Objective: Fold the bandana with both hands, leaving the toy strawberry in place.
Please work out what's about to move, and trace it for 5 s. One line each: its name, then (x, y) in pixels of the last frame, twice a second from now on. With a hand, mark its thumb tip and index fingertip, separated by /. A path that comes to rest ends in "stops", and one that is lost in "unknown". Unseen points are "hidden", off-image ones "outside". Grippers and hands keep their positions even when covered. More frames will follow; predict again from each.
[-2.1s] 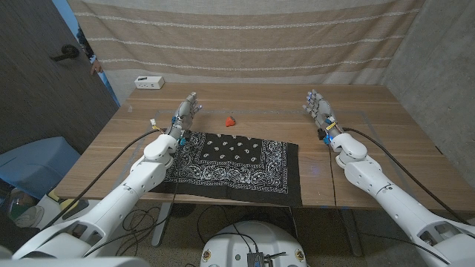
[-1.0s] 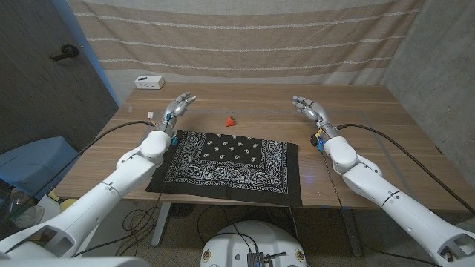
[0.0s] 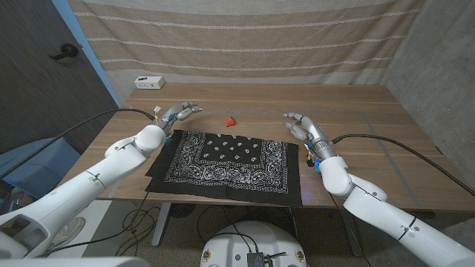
left robot hand: (203, 109)/(197, 105) (201, 116)/(197, 109) (199, 122)/(195, 114) (193, 127)/(191, 117) (188, 130)/(186, 119) (184, 132)/(181, 121) (183, 134)/(179, 123) (182, 135)/(175, 125) (181, 136)/(170, 126) stops
right robot hand: (284, 123)/(284, 115) (279, 133)/(278, 126) (274, 142)/(273, 137) (271, 151)/(269, 146) (269, 156)/(267, 150) stops

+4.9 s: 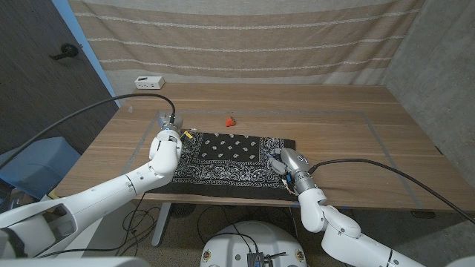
left robot hand: (180, 136)/(166, 128) (182, 134)/(168, 126) (182, 133)/(168, 127) (183, 133)/(171, 126) (187, 133)/(175, 127) (189, 133)/(178, 127) (190, 133)/(179, 128) (188, 133)/(176, 127) (184, 132)/(174, 126) stops

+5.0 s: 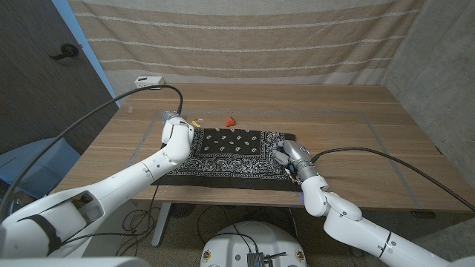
black paisley bandana: (227, 158) (229, 157) (229, 157) (229, 157) (229, 157) (228, 157) (228, 156) (227, 155) (228, 155) (233, 154) (238, 155)
left robot hand: (185, 130)/(174, 125) (187, 129)/(177, 124) (190, 129)/(180, 122) (192, 128)/(180, 121) (187, 129)/(177, 123) (185, 129)/(177, 125) (186, 128)/(180, 125) (185, 128)/(179, 125) (191, 127)/(187, 124) (203, 122)/(202, 120) (218, 117)/(219, 115)

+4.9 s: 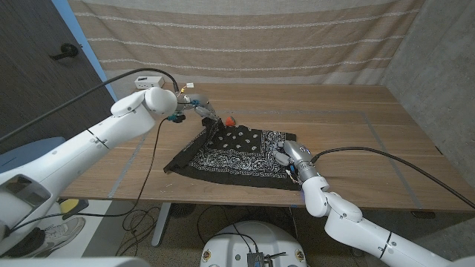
black paisley bandana: (237, 155) (242, 153) (248, 152) (253, 152) (256, 152) (258, 153) (260, 154) (263, 155) stops
left robot hand: (216, 119)/(217, 117) (224, 109)/(227, 108) (238, 103)/(241, 102) (253, 100)/(256, 99) (264, 101)/(267, 100) (273, 107)/(276, 106) (282, 115)/(285, 113) (289, 123)/(291, 121) (295, 129)/(298, 122) (292, 120)/(298, 111) (283, 122)/(287, 115)
right robot hand: (273, 151)/(274, 145) (273, 151)/(274, 145) (274, 151)/(274, 145) (274, 152)/(274, 146) (274, 152)/(275, 146) (275, 152)/(275, 146) (275, 152)/(275, 146) (276, 153)/(278, 146) (277, 153)/(279, 146) (278, 154)/(281, 146) (282, 148)/(283, 140)

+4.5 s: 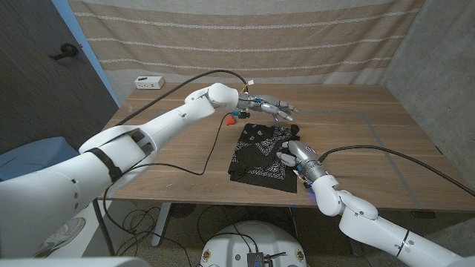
left robot hand: (292, 120)/(298, 111) (283, 122)/(287, 115) (273, 125)/(276, 119) (267, 129)/(270, 124) (271, 139)/(275, 136) (268, 154)/(270, 147) (260, 156)/(265, 148) (252, 158)/(260, 149) (244, 161)/(255, 151) (240, 162)/(255, 150) (243, 158)/(255, 150)
right robot hand: (278, 154)/(281, 146) (282, 148)/(283, 140) (287, 142)/(286, 135) (292, 136)/(291, 131) (290, 143)/(289, 139) (286, 156)/(284, 151) (284, 159)/(282, 155) (282, 162)/(279, 158) (279, 165)/(276, 162) stops

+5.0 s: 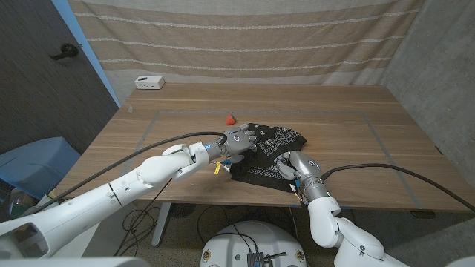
black paisley bandana: (266, 157) (266, 158) (266, 158) (266, 158) (266, 158) (266, 158) (266, 158) (268, 158) (271, 160) (273, 163) (274, 165)
left robot hand: (243, 158)/(255, 150) (246, 158)/(257, 150) (248, 157)/(259, 149) (254, 154)/(262, 148) (263, 148)/(268, 146) (271, 148)/(278, 148) (281, 153)/(288, 152) (289, 160)/(296, 159) (297, 166)/(305, 168) (304, 167)/(314, 169) (302, 158)/(312, 156)
right robot hand: (278, 163)/(275, 159) (278, 162)/(276, 159) (279, 161)/(277, 158) (280, 160)/(278, 157) (283, 157)/(282, 153) (292, 150)/(292, 145) (304, 141)/(305, 135) (310, 137)/(311, 129) (312, 135)/(313, 127) (312, 133)/(312, 125) (311, 130)/(312, 122)

